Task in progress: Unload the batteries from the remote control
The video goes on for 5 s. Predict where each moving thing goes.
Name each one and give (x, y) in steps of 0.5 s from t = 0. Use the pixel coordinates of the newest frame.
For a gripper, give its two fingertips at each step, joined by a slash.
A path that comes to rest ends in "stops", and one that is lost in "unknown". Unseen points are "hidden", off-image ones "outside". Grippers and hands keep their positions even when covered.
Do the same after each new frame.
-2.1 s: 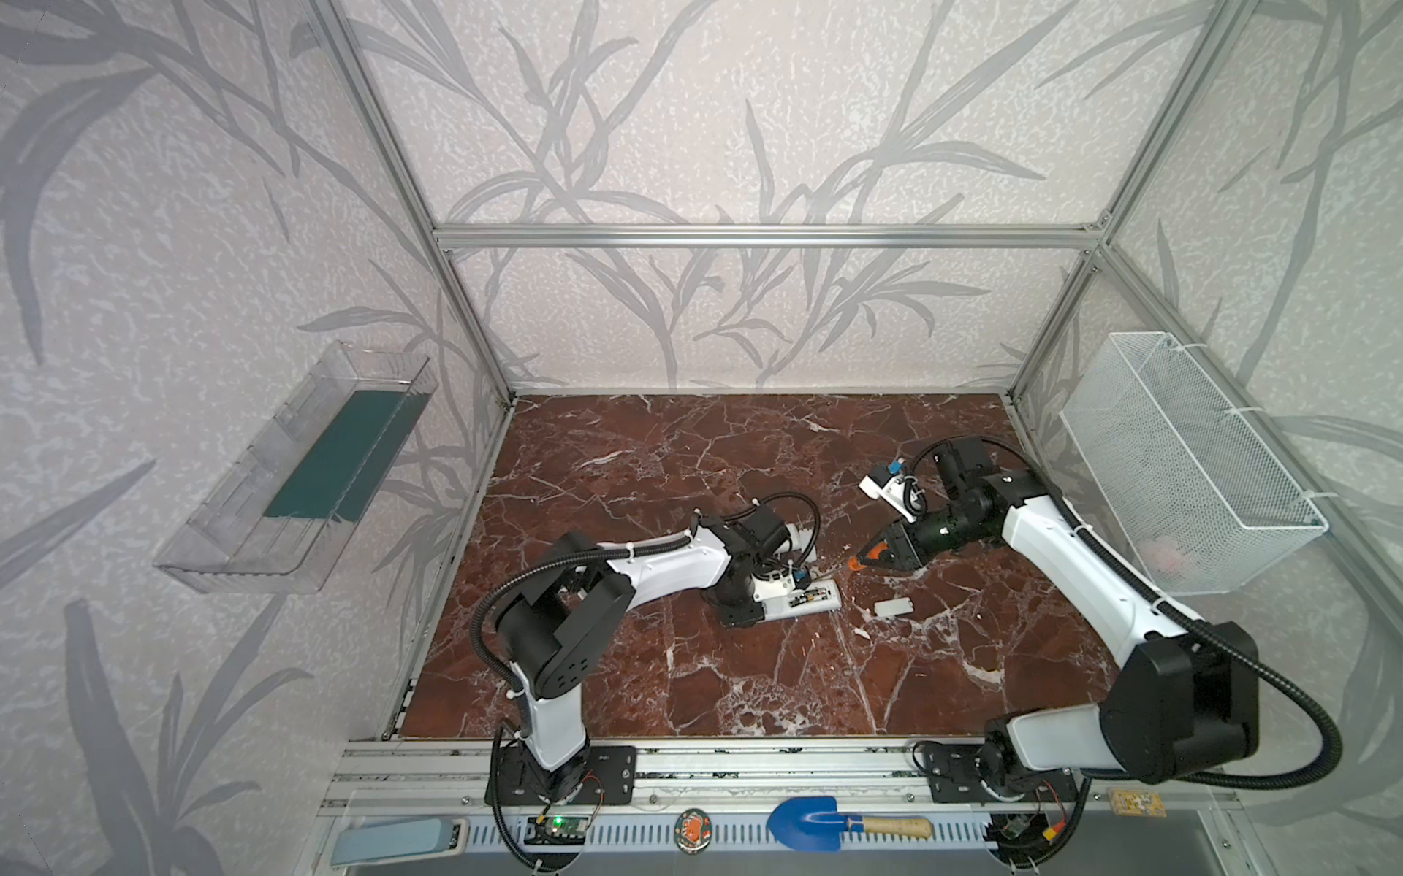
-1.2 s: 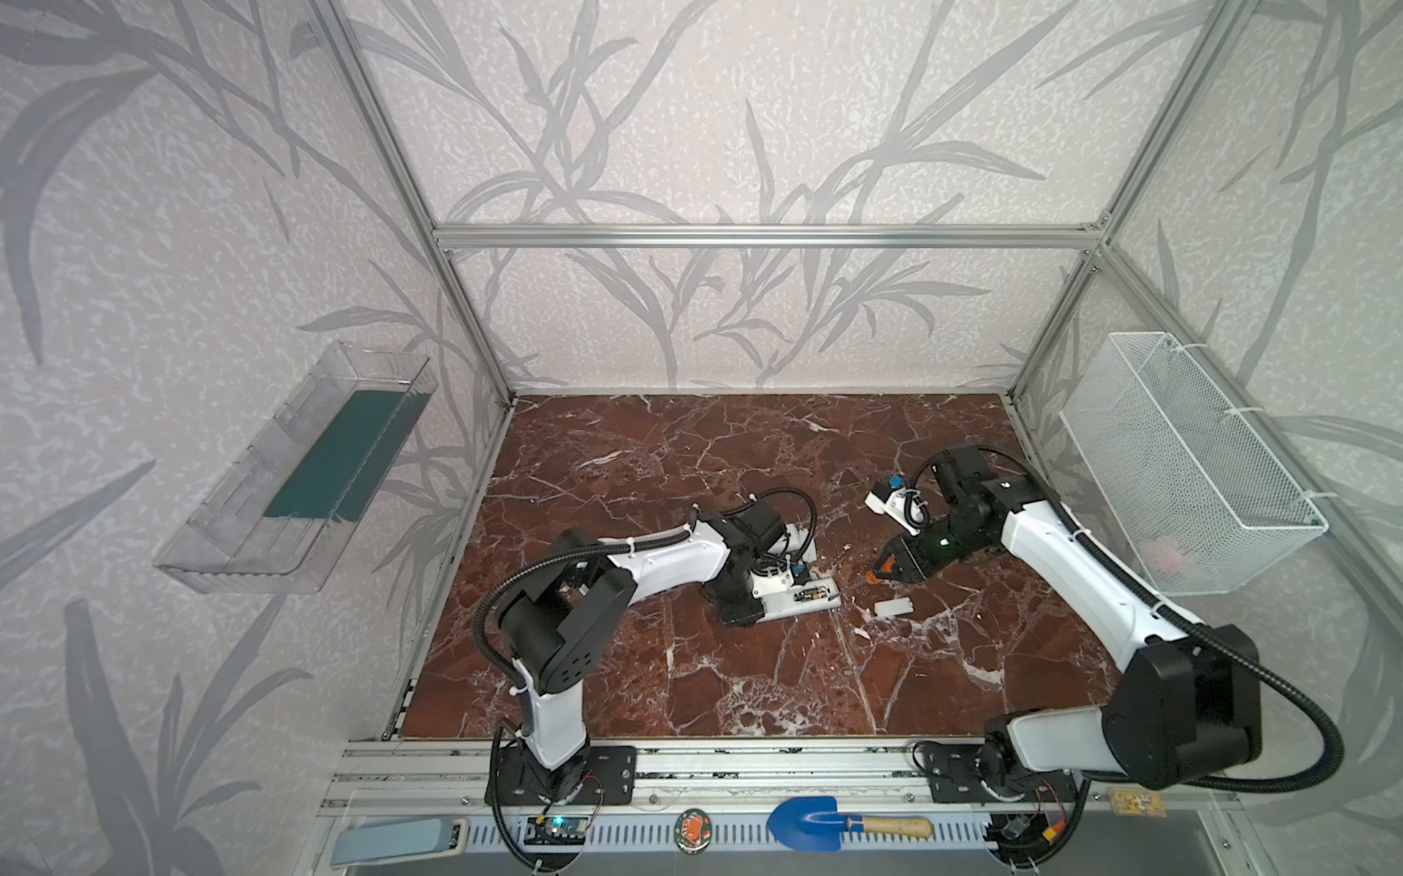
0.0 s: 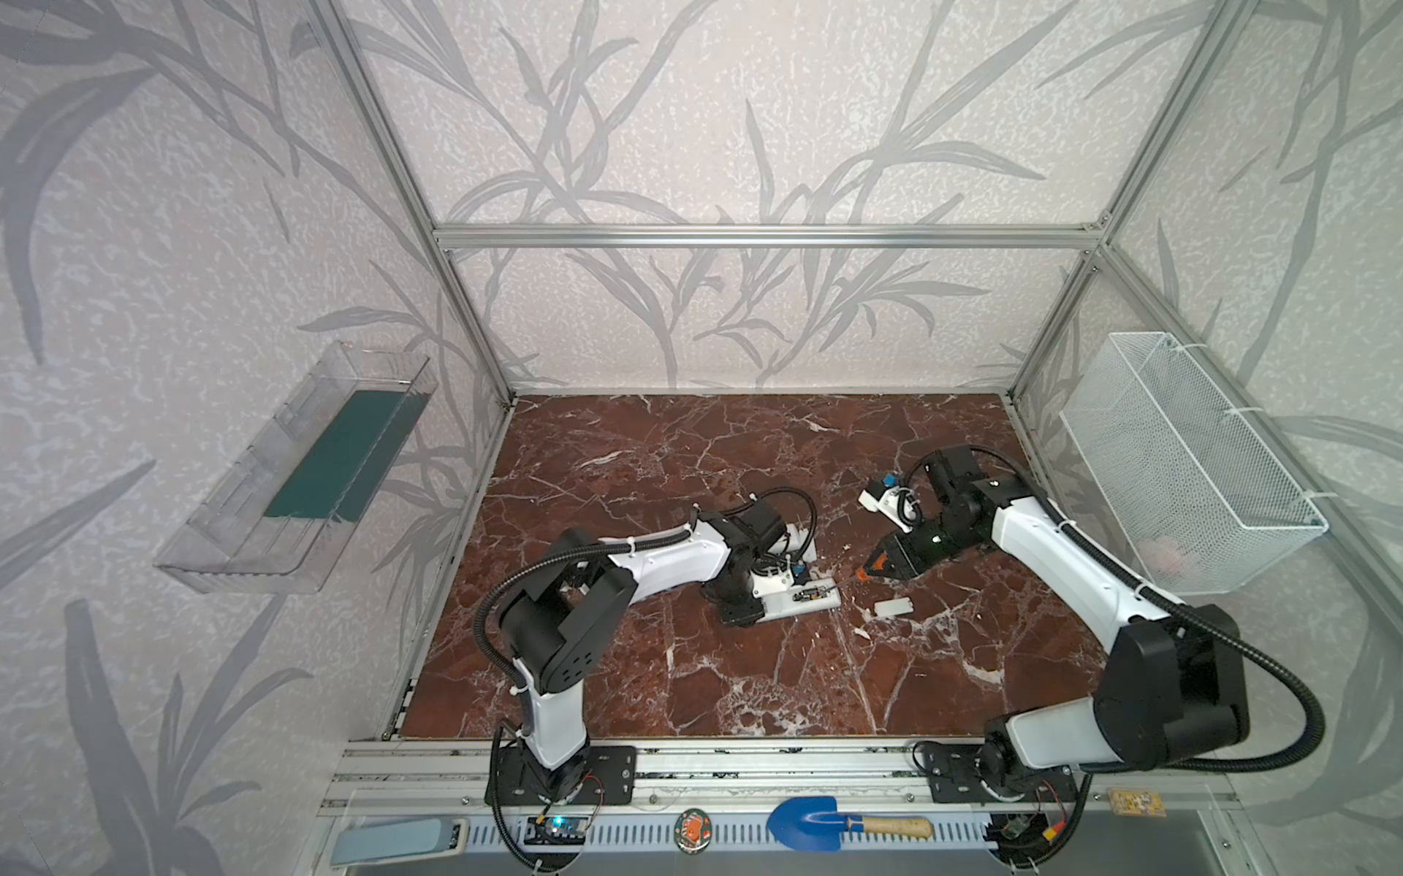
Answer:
orange-handled screwdriver: (864, 574) (858, 575) (848, 569) (864, 565) (866, 569) (866, 581) (856, 583) (862, 575) (865, 561) (874, 518) (861, 477)
small black battery: (813, 598) (813, 597) (813, 593) (811, 591) (811, 591) (811, 587) (809, 576) stops
robot's left gripper: (741, 599)/(747, 624) (741, 599)/(747, 624) (744, 602)/(750, 625) (742, 603)/(749, 625) (742, 602)/(749, 624) (744, 608)/(753, 628) (741, 610)/(751, 629) (740, 610)/(750, 630) (739, 606)/(752, 636) (722, 574)/(750, 616) (744, 462)/(775, 447)
robot's right gripper: (866, 571)/(874, 566) (857, 576)/(865, 571) (850, 568)/(857, 564) (862, 561)/(871, 556) (864, 572)/(873, 568) (862, 585)/(873, 583) (859, 586)/(870, 583) (857, 573)/(867, 570) (858, 564)/(869, 562) (869, 522)/(881, 518) (864, 472)/(876, 468)

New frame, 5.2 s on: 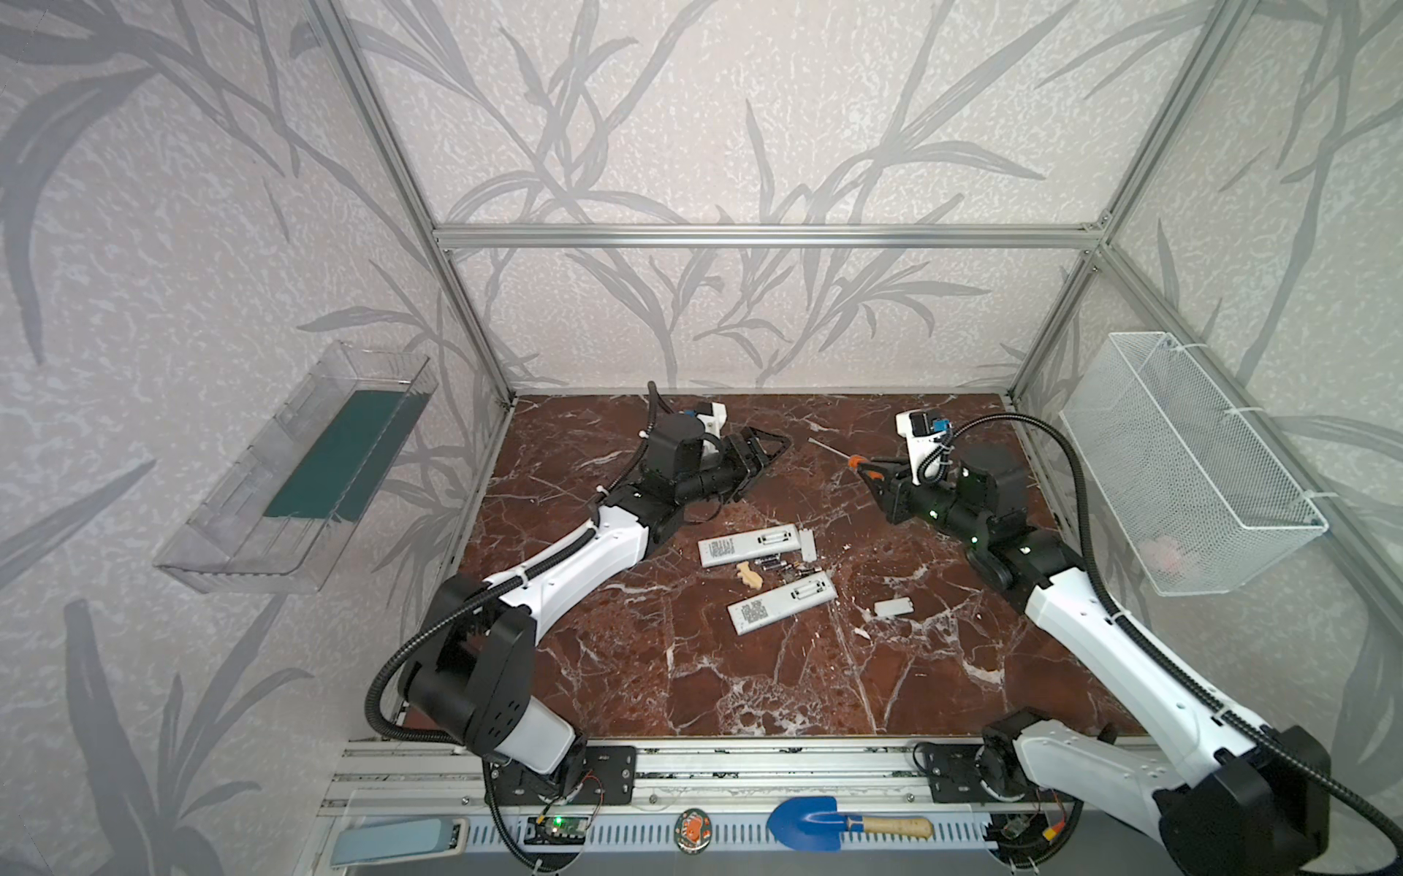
orange-handled screwdriver: (850, 460) (836, 461) (830, 463) (831, 473) (822, 491) (808, 494) (806, 498) (804, 502) (830, 506) (856, 511) (868, 526)
robot's left gripper: (769, 466)/(789, 442) (807, 458)/(819, 434) (808, 439)/(811, 428) (811, 431)/(811, 430) (801, 443)/(802, 442) (801, 443)/(803, 442) (801, 446)/(802, 445) (799, 450)/(800, 449) (781, 466)/(810, 435) (719, 487)/(755, 453) (675, 504)/(714, 471)
robot's right gripper: (858, 466)/(870, 462) (839, 467)/(850, 462) (833, 474)/(843, 469) (827, 483)/(849, 472) (852, 467)/(880, 462) (811, 507)/(822, 513) (809, 520)/(817, 526) (808, 527)/(814, 531) (814, 534)/(823, 537) (855, 535)/(870, 537) (869, 553)/(885, 554)

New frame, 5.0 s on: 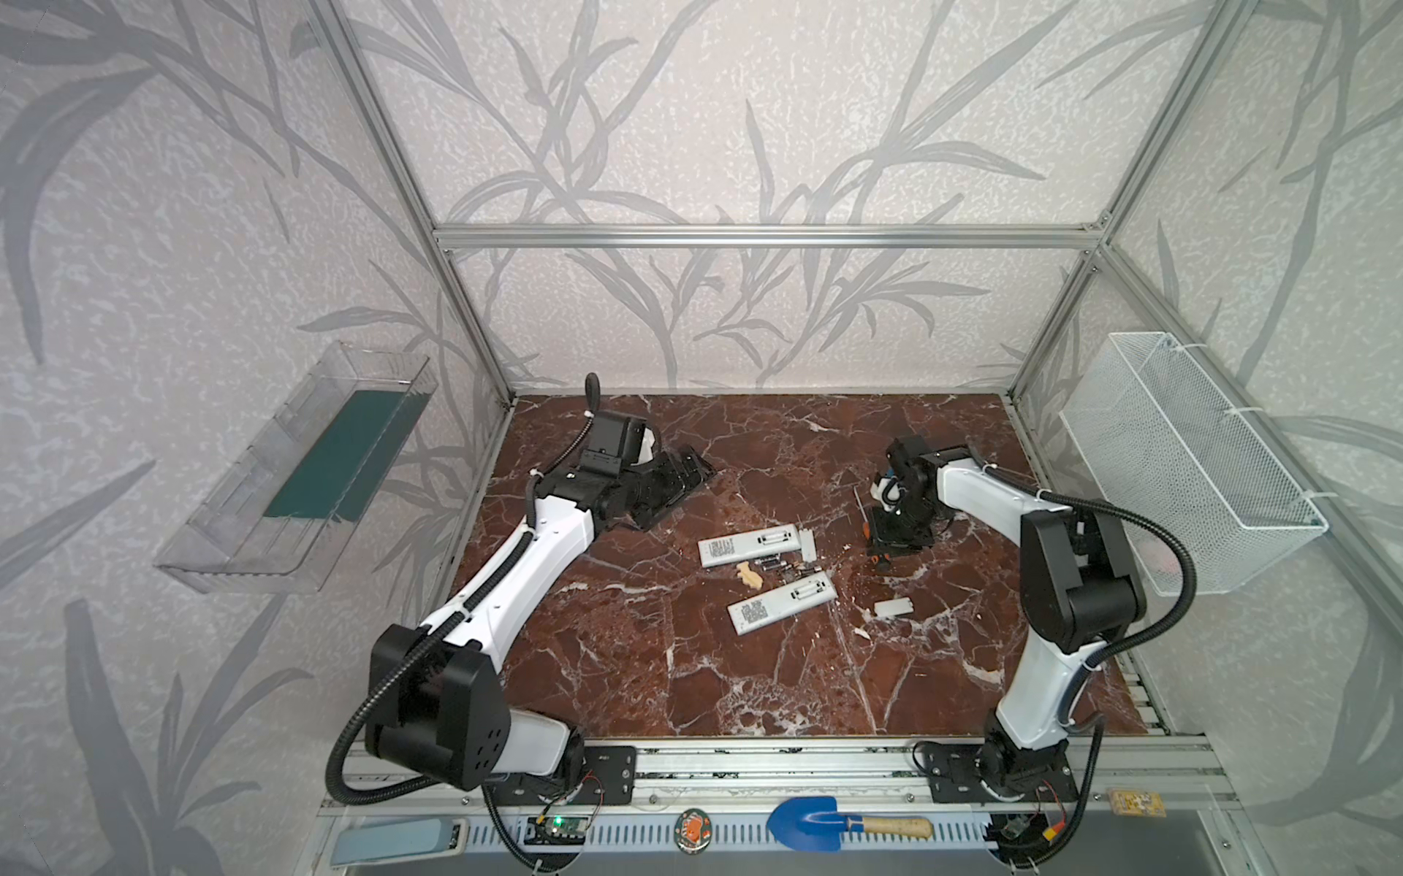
robot's left gripper: (675, 504)/(714, 471) (644, 517)/(688, 489) (625, 515)/(671, 491) (588, 534)/(640, 516) (554, 545)/(609, 525) (533, 553)/(590, 530) (522, 552)/(578, 530) (543, 513)/(596, 502) stops
robot's right gripper: (869, 553)/(885, 554) (871, 556)/(888, 557) (868, 551)/(898, 552) (880, 508)/(920, 500) (888, 524)/(939, 508) stops

